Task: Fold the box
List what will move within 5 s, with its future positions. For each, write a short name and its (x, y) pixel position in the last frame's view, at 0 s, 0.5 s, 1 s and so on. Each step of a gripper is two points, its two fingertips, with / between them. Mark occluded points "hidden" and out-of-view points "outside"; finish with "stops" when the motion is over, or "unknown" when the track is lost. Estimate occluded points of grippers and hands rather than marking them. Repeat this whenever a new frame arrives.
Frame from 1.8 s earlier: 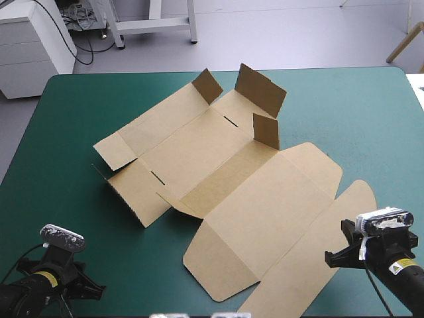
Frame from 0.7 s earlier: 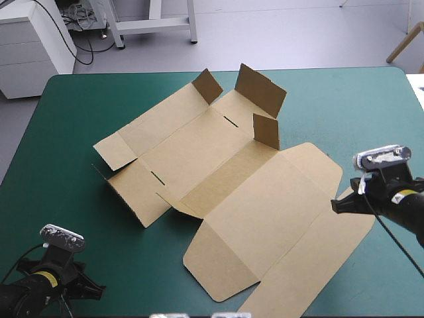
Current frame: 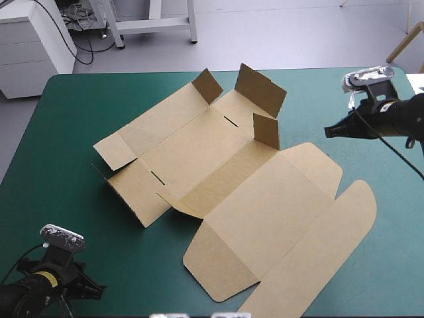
brown cardboard box: (242, 189) (242, 189) (242, 189) (242, 189) (242, 189) (242, 189) (243, 189) (240, 189) (230, 189) (220, 188) (194, 198)
left gripper: (79, 266)/(83, 268) (79, 266)/(83, 268) (79, 266)/(83, 268) (79, 266)/(83, 268) (79, 266)/(83, 268) (79, 266)/(83, 268) (79, 266)/(83, 268) (77, 260)/(81, 262) (72, 244)/(76, 246) (67, 228)/(71, 230) (71, 223)/(75, 225)
right gripper: (349, 117)/(360, 113) (337, 127)/(343, 113) (326, 131)/(326, 112) (313, 120)/(311, 100) (288, 122)/(288, 108) (266, 135)/(270, 128) (263, 137)/(268, 132) (261, 137)/(264, 134) (253, 134)/(255, 131) (244, 131)/(246, 128) (200, 141)/(200, 137)

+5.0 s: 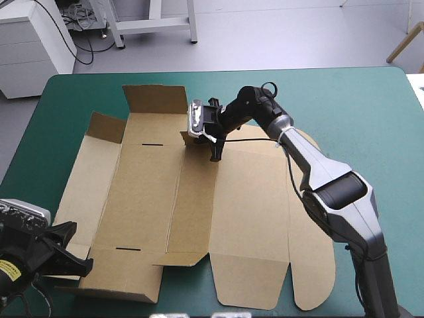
brown cardboard box: (193, 199) (184, 212) (185, 214) stops
left gripper: (71, 223)/(75, 225) (71, 221)/(75, 223) (71, 221)/(75, 223) (71, 221)/(75, 223) (71, 221)/(75, 223) (71, 223)/(75, 225) (71, 225)/(75, 227) (82, 212)/(86, 214) (89, 186)/(91, 189) (57, 182)/(58, 185) (40, 201)/(41, 204)
right gripper: (198, 142)/(198, 138) (184, 153)/(184, 150) (193, 149)/(193, 135) (249, 142)/(250, 125) (337, 135)/(342, 120) (376, 182)/(390, 174) (376, 238)/(399, 235) (368, 241)/(393, 238) (367, 242)/(392, 239) (366, 242)/(390, 240) (360, 245)/(384, 241)

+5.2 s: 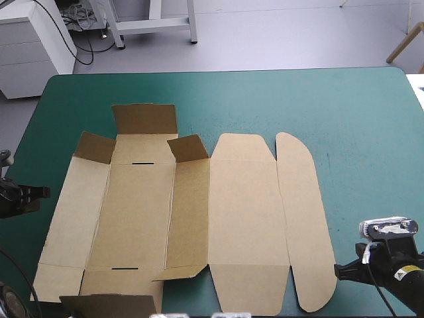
left gripper: (38, 204)/(38, 207) (57, 197)/(45, 210) (77, 206)/(53, 225) (90, 232)/(76, 242) (83, 227)/(81, 233) (73, 214)/(72, 219) (48, 168)/(48, 172) (38, 166)/(38, 170) (33, 173)/(33, 177) (53, 172)/(40, 183) (32, 191)/(29, 196)

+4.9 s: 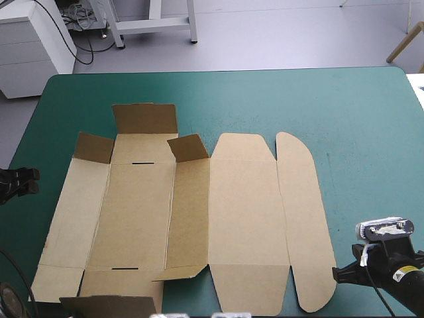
brown cardboard box: (186, 215) (186, 215) (186, 215) (186, 215) (186, 215) (188, 214) (189, 214) (198, 203) (208, 194) (224, 201) (240, 207)
left gripper: (38, 186)/(35, 191) (4, 215)/(1, 220) (51, 237)/(33, 250) (63, 241)/(46, 255) (79, 234)/(62, 247) (82, 235)/(73, 244) (85, 236)/(84, 241) (97, 208)/(94, 212) (112, 181)/(109, 185) (148, 161)/(146, 166) (184, 142)/(184, 147)

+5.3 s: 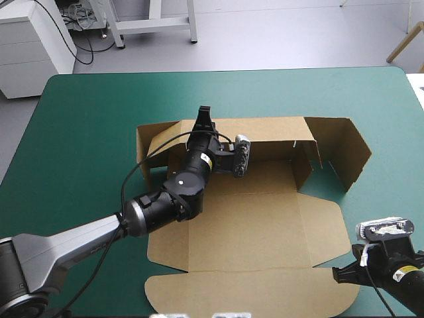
brown cardboard box: (250, 211) (261, 215) (260, 215) (258, 215) (257, 214) (255, 214) (254, 214) (251, 215) (250, 216) stops
left gripper: (207, 129)/(207, 135) (221, 135)/(220, 141) (220, 135)/(220, 141) (218, 134)/(218, 140) (216, 134)/(216, 140) stops
right gripper: (354, 246)/(380, 242) (349, 248)/(384, 242) (339, 249)/(394, 241) (341, 209)/(393, 202) (345, 158)/(390, 154) (343, 124)/(382, 123) (334, 124)/(370, 124) (338, 142)/(370, 142) (326, 153)/(356, 149) (313, 164)/(342, 156) (299, 176)/(329, 163)

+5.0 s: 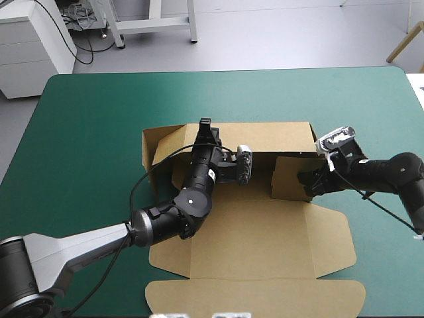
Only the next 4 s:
brown cardboard box: (248, 216) (248, 215) (248, 213) (247, 213) (246, 213) (247, 213) (250, 215) (248, 212) (244, 204)
left gripper: (213, 134)/(213, 140) (212, 133)/(212, 139) (212, 133)/(212, 139) (213, 132)/(212, 139) (216, 128)/(213, 141) (222, 126)/(213, 145) (233, 138)/(224, 153) (208, 109)/(164, 112) (120, 126)/(64, 103)
right gripper: (299, 176)/(328, 163) (299, 169)/(321, 159) (299, 161)/(314, 155) (299, 156)/(309, 153) (300, 156)/(307, 153) (301, 156)/(307, 154) (303, 154)/(309, 152) (298, 142)/(303, 141) (289, 124)/(293, 123)

